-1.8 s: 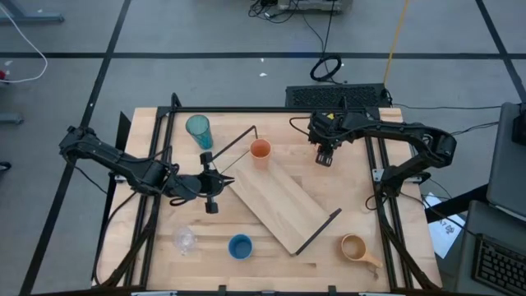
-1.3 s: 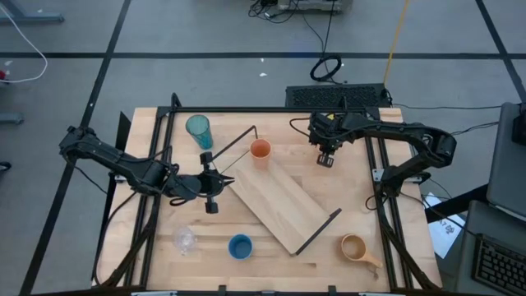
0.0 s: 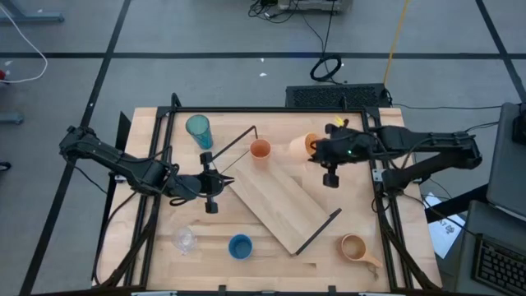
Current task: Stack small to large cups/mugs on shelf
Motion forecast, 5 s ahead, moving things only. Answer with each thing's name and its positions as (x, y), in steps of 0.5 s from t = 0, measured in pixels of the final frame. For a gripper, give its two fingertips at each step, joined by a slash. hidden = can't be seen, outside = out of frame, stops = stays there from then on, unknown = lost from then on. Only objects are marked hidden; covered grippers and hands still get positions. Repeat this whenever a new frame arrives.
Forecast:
cream mug with orange interior: (304, 147) (296, 152) (288, 158) stops
robot's right gripper: (308, 159)/(308, 159) (290, 172)/(290, 172) (294, 171)/(294, 171) (299, 170)/(299, 170) stops

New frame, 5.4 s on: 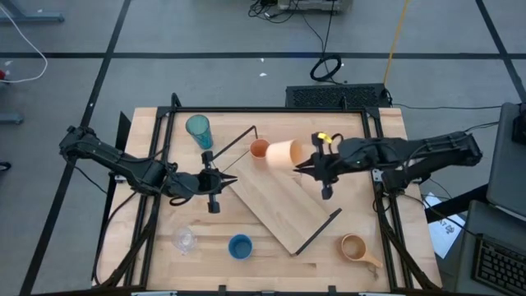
cream mug with orange interior: (284, 155) (280, 162) (282, 170) (283, 177) (283, 180) stops
robot's right gripper: (293, 168)/(293, 168) (289, 171)/(289, 171) (292, 181)/(292, 181) (292, 187)/(292, 187) (292, 189)/(291, 188) (292, 188)/(290, 186) (293, 186)/(289, 183) (295, 186)/(291, 182) (300, 186)/(299, 180) (311, 202)/(311, 197) (321, 218)/(321, 212)

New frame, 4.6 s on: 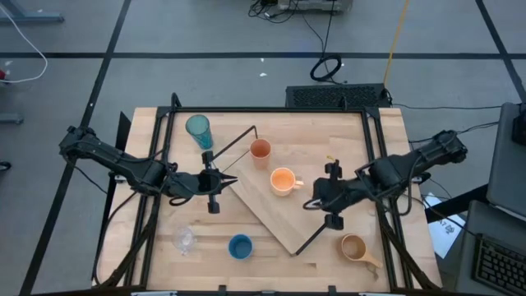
robot's right gripper: (313, 204)/(313, 198) (322, 220)/(323, 215) (331, 231)/(332, 225) (344, 245)/(347, 240) (345, 252)/(349, 248) (346, 252)/(350, 249) (344, 255)/(354, 248) (340, 256)/(349, 248) (341, 256)/(347, 251) (343, 255)/(344, 255) (343, 257)/(344, 256)

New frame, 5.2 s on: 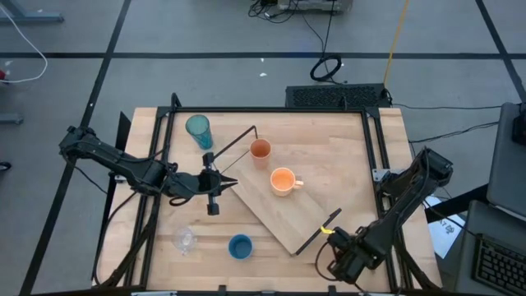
wooden cup with long handle: hidden hidden hidden (338, 204) (324, 181) (315, 175) (307, 175) (305, 177) (304, 180) (302, 180) hidden
robot's right gripper: (344, 258)/(344, 257) (351, 256)/(352, 256) (352, 241)/(352, 240) (339, 217)/(339, 216) (327, 195)/(327, 194) (321, 185)/(321, 184) (314, 189)/(314, 188) (309, 191)/(309, 190) (302, 195)/(302, 194) (301, 197)/(302, 196) (296, 208)/(296, 207)

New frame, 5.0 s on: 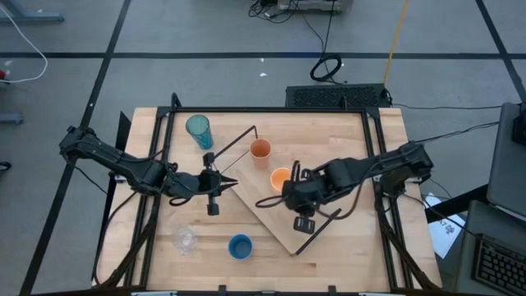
robot's right gripper: (296, 208)/(296, 207) (299, 214)/(299, 213) (303, 219)/(303, 217) (304, 221)/(304, 220) (303, 219)/(303, 218) (301, 219)/(301, 217) (302, 222)/(303, 219) (301, 223)/(303, 217) (299, 218)/(301, 209) (280, 217)/(282, 212) (282, 216)/(282, 215)

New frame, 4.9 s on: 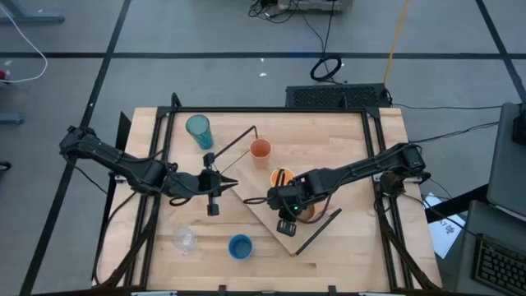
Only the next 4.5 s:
robot's left gripper: (238, 182)/(238, 184) (238, 182)/(238, 184) (238, 182)/(238, 184) (238, 182)/(238, 184) (238, 183)/(238, 185) (236, 188)/(236, 190) (226, 187)/(226, 189) (209, 165)/(209, 167) (196, 136)/(197, 139) (194, 122)/(195, 133)
robot's right gripper: (281, 217)/(281, 215) (284, 213)/(284, 213) (289, 212)/(289, 212) (288, 212)/(288, 212) (283, 206)/(283, 206) (288, 205)/(288, 205) (290, 213)/(290, 213) (296, 215)/(296, 215) (308, 212)/(308, 212) (306, 221)/(306, 221)

